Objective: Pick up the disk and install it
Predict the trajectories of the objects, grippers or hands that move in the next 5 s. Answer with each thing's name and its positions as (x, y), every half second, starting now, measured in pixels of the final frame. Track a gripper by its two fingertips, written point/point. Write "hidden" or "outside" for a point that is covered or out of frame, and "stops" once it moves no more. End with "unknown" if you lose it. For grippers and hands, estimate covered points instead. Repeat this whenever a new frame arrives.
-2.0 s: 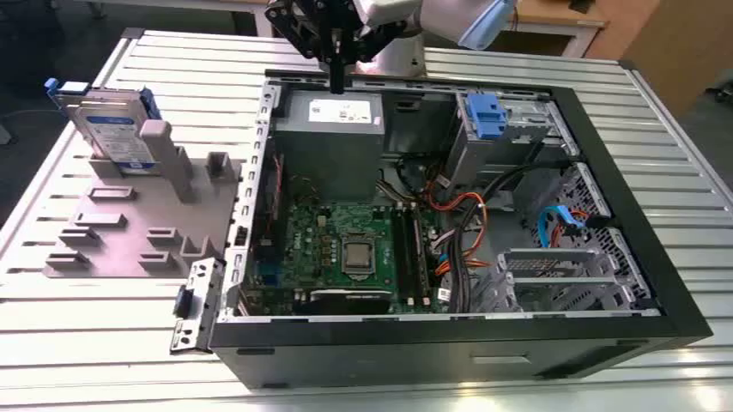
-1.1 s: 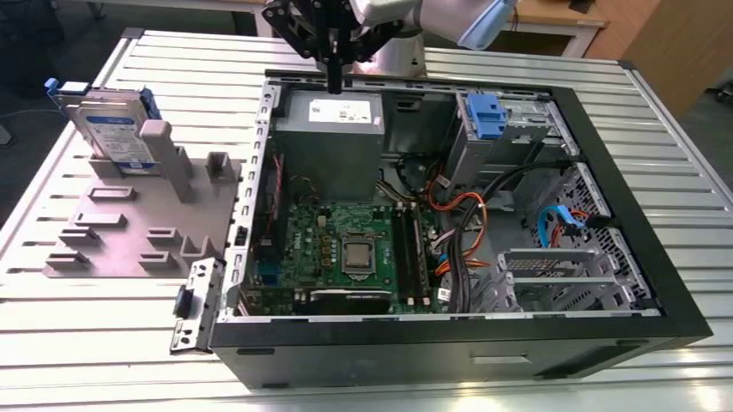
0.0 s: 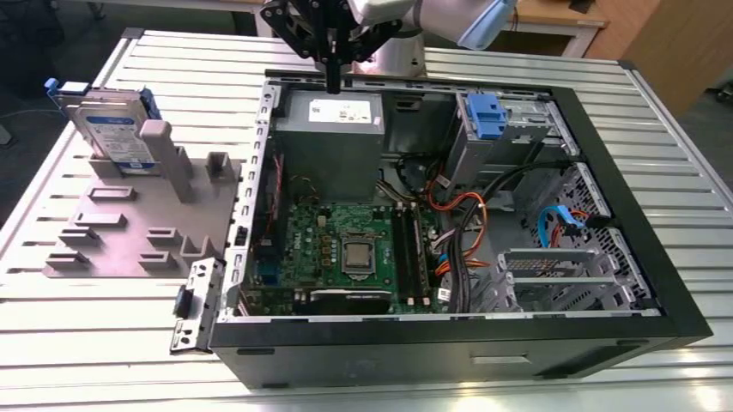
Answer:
gripper: (337, 89)/(336, 89) (335, 90)/(335, 89) (334, 90)/(333, 90) (333, 90)/(332, 90) (332, 90)/(331, 90) (330, 90)/(330, 90) (330, 90)/(330, 90) (327, 91)/(326, 91) (327, 91)/(326, 91) (320, 93)/(320, 92) (319, 93)/(319, 93)

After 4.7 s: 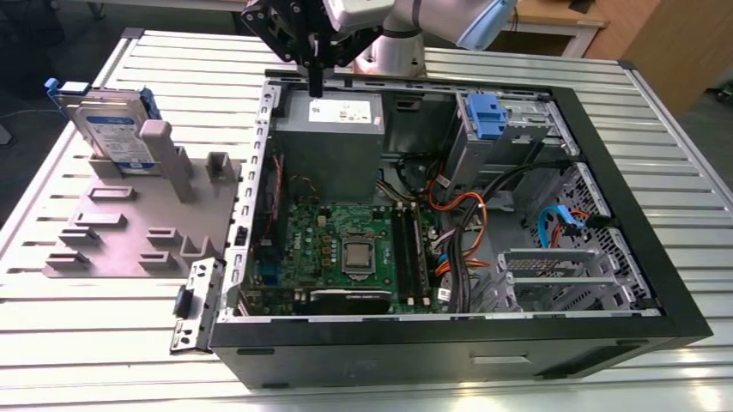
gripper: (320, 93)/(320, 93) (319, 93)/(318, 93) (319, 94)/(318, 93) (318, 94)/(318, 94) (317, 94)/(317, 94) (315, 94)/(314, 94) (312, 94)/(312, 94) (312, 94)/(311, 94) (308, 94)/(307, 94) stops

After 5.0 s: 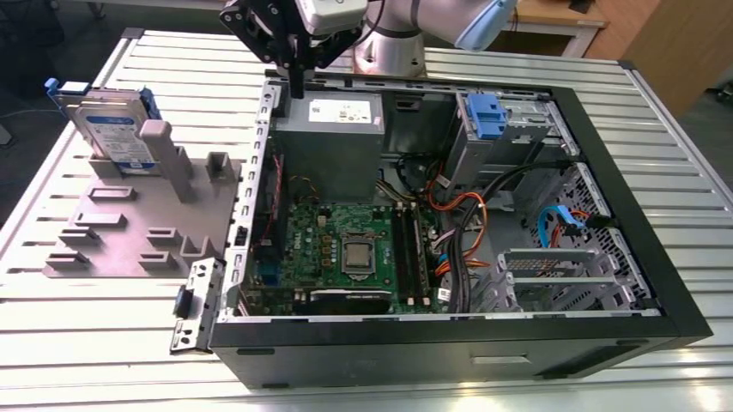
gripper: (302, 94)/(301, 94) (301, 94)/(301, 94) (300, 94)/(299, 94) (297, 94)/(297, 94) (296, 94)/(295, 94) (295, 94)/(295, 94) (291, 94)/(290, 94) stops

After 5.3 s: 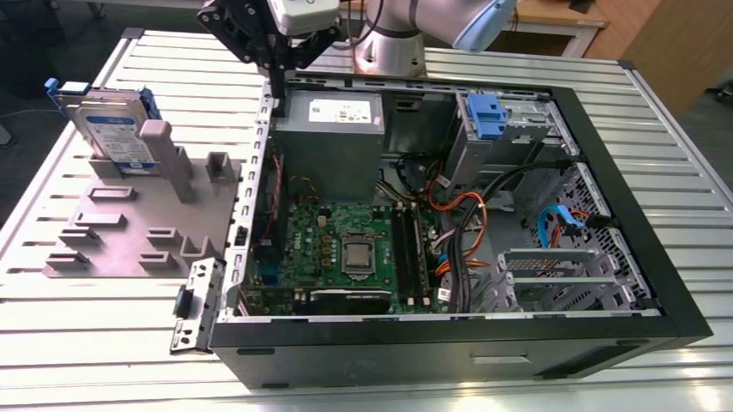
gripper: (284, 94)/(283, 94) (282, 94)/(282, 94) (281, 94)/(280, 94) (280, 94)/(279, 94) (279, 94)/(279, 94) (276, 94)/(275, 94) (272, 94)/(271, 94) stops

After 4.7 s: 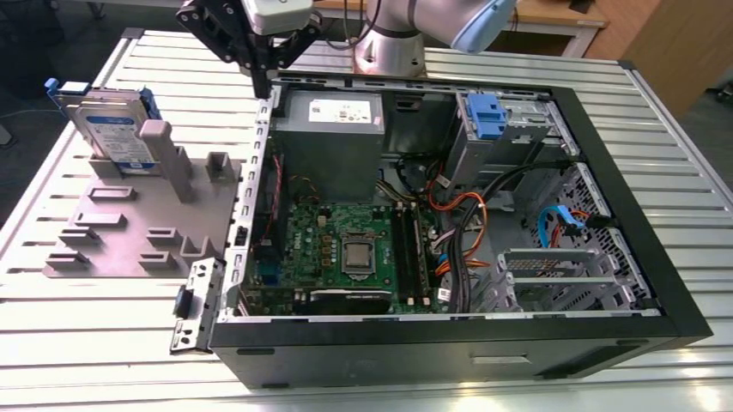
gripper: (268, 94)/(267, 94) (266, 93)/(266, 93) (263, 93)/(263, 93) (258, 93)/(258, 93) (251, 93)/(250, 93) (243, 92)/(243, 92) (242, 92)/(241, 92) (241, 92)/(241, 92) (240, 91)/(239, 91) (235, 91)/(234, 91) (232, 90)/(232, 90)

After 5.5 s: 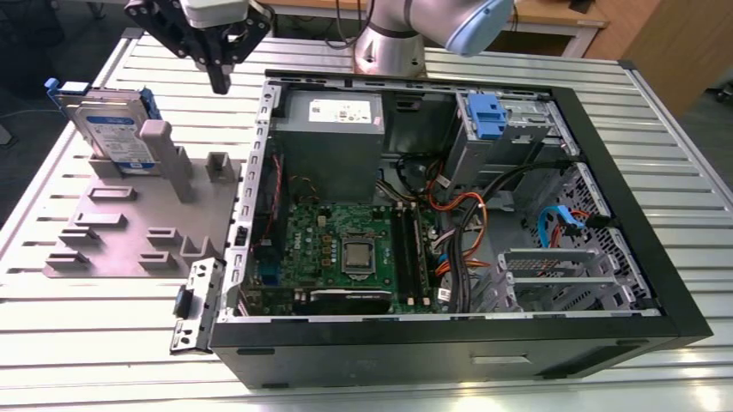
gripper: (226, 89)/(226, 89) (217, 89)/(217, 89) (212, 88)/(212, 88) (210, 86)/(210, 86) (210, 86)/(210, 86) (210, 86)/(210, 86) (209, 86)/(208, 86) (203, 86)/(203, 86) (197, 85)/(197, 85) (194, 83)/(193, 83) (186, 82)/(185, 82)

